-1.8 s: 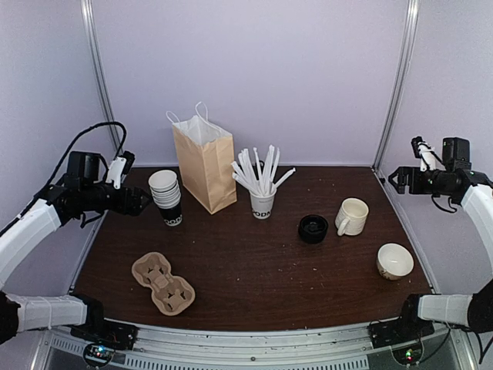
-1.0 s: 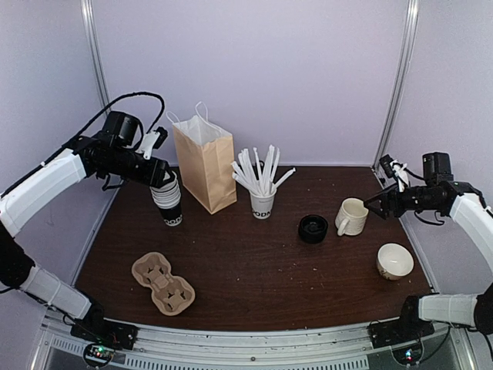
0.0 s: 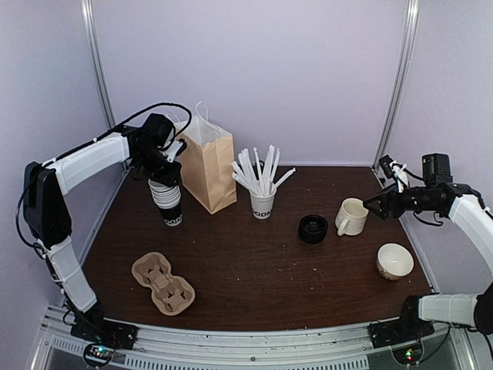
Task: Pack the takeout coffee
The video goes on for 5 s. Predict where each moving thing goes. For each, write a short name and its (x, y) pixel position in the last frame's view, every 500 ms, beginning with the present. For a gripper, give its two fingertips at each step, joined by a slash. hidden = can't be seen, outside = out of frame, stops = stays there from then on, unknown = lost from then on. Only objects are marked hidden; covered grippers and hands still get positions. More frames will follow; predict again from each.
black paper cup: (166, 191) (163, 187) (160, 182) (168, 161) (230, 215) (259, 254) (266, 264) (265, 267) stops
robot's left gripper: (172, 181)/(178, 184) (172, 183)/(173, 183) (169, 173)/(169, 173) (177, 153)/(177, 153) (236, 214)/(236, 215) (269, 257)/(269, 258) (275, 268)/(275, 268) (274, 271)/(275, 273) (269, 255)/(276, 275) (236, 208)/(252, 227) (210, 197)/(230, 212)
robot's right gripper: (364, 204)/(376, 195) (363, 205)/(375, 197) (362, 206)/(375, 197) (362, 206)/(375, 197) (362, 206)/(375, 197) (362, 206)/(375, 197) (363, 206)/(375, 197) (363, 206)/(375, 197) (363, 211)/(374, 198) (341, 226)/(344, 211) (327, 241)/(322, 226)

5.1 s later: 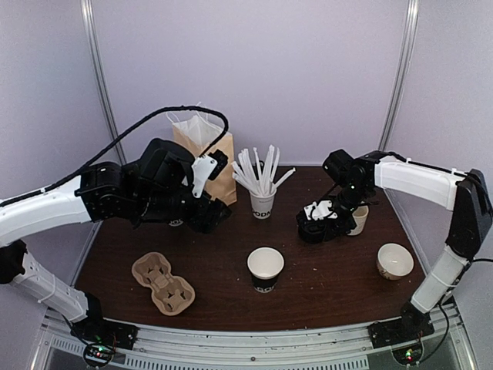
black plastic lid: (313, 225) (313, 225) (313, 224) (312, 222) (308, 203) (294, 165) (294, 166) (293, 167) (293, 167) (290, 176) (275, 215)
robot's left gripper: (209, 199)/(230, 213) (204, 203)/(224, 216) (204, 204)/(224, 217) (209, 207)/(229, 222) (224, 205)/(243, 227) (259, 170)/(279, 205) (273, 159)/(294, 194) (278, 154)/(300, 188) (281, 156)/(301, 186) (278, 162)/(295, 188) (250, 193)/(264, 218)
robot's right gripper: (326, 240)/(321, 226) (322, 240)/(317, 229) (320, 235)/(318, 230) (321, 232)/(320, 230) (312, 211)/(312, 209) (303, 168)/(302, 168) (305, 166)/(303, 166) (305, 168)/(302, 168) (305, 168)/(303, 168) (311, 169)/(301, 169) (328, 179)/(333, 171)

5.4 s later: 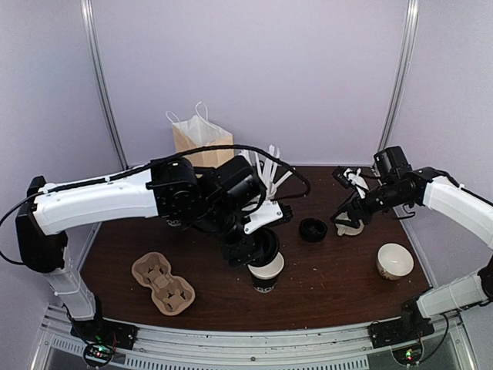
black plastic lid: (263, 247) (263, 252) (263, 257) (265, 260) stops
robot's left gripper: (250, 234)/(260, 261) (255, 239)/(264, 266) (254, 242)/(262, 269) (258, 245)/(265, 272) (259, 245)/(266, 272) (258, 244)/(264, 270) (258, 248)/(265, 274) (260, 245)/(267, 271) (262, 245)/(268, 270) (262, 245)/(270, 272) (254, 239)/(261, 271)

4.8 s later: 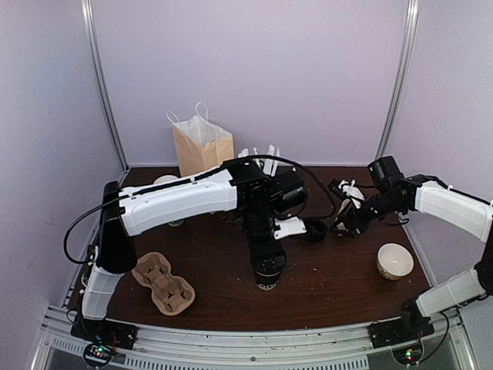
robot's left gripper: (262, 241)/(271, 273) (232, 226)/(247, 259) (241, 245)/(263, 253) (247, 247)/(267, 251) (251, 254)/(268, 257) (255, 254)/(270, 256) (254, 252)/(267, 252) (254, 253)/(269, 254) (241, 252)/(262, 258) (233, 227)/(252, 232) (253, 236)/(268, 242)
robot's right gripper: (331, 230)/(339, 218) (326, 200)/(334, 191) (299, 241)/(304, 239) (293, 253)/(297, 252) (287, 255)/(290, 256) (285, 256)/(287, 258) (285, 256)/(288, 257) (286, 254)/(289, 254) (281, 241)/(286, 240) (298, 250)/(302, 247) (286, 261)/(288, 258)

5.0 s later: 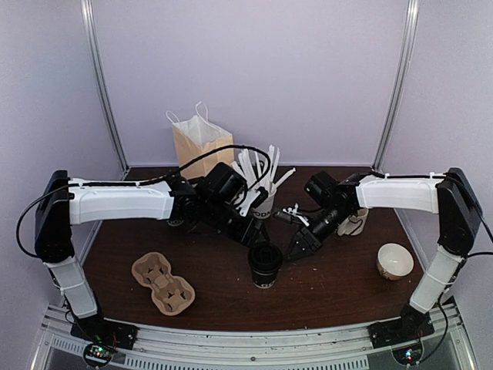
black paper cup: (265, 265) (258, 264) (257, 264) (257, 264) (257, 264) (257, 264) (257, 264) (257, 264) (257, 263) stops
black plastic lid: (265, 256) (258, 255) (257, 255) (257, 255) (257, 255) (257, 255) (257, 255) (257, 255) (257, 254) stops
robot's left gripper: (254, 236)/(268, 242) (245, 246)/(256, 251) (234, 244)/(252, 249) (228, 235)/(241, 238) (231, 240)/(243, 241) (234, 245)/(244, 246) (236, 246)/(245, 246) (236, 248)/(243, 249) (237, 248)/(243, 248) (225, 251)/(235, 253) (223, 244)/(237, 247)
robot's right gripper: (285, 261)/(288, 258) (276, 252)/(279, 250) (277, 249)/(280, 247) (288, 249)/(292, 246) (277, 263)/(282, 262) (274, 266)/(279, 266) (271, 266)/(277, 265) (272, 267)/(278, 267) (273, 264)/(279, 263) (276, 251)/(281, 247) (279, 240)/(284, 236)

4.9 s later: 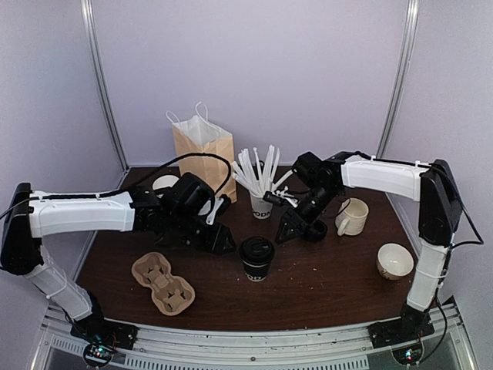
black plastic lid: (257, 250) (257, 250) (254, 249) (253, 249) (254, 249) (252, 249) (249, 250) stops
robot's left gripper: (223, 247)/(235, 249) (237, 229)/(254, 235) (241, 237)/(256, 242) (238, 243)/(251, 246) (225, 236)/(241, 241) (234, 240)/(251, 245) (233, 251)/(249, 254) (226, 253)/(243, 257) (223, 232)/(240, 238) (236, 238)/(249, 243) (238, 243)/(250, 246)
robot's right gripper: (278, 242)/(283, 238) (283, 246)/(288, 240) (275, 257)/(279, 253) (275, 243)/(280, 241) (282, 243)/(287, 238) (274, 254)/(278, 250) (267, 243)/(271, 241) (265, 239)/(269, 238) (282, 239)/(286, 234) (268, 267)/(267, 254) (252, 268)/(251, 259)

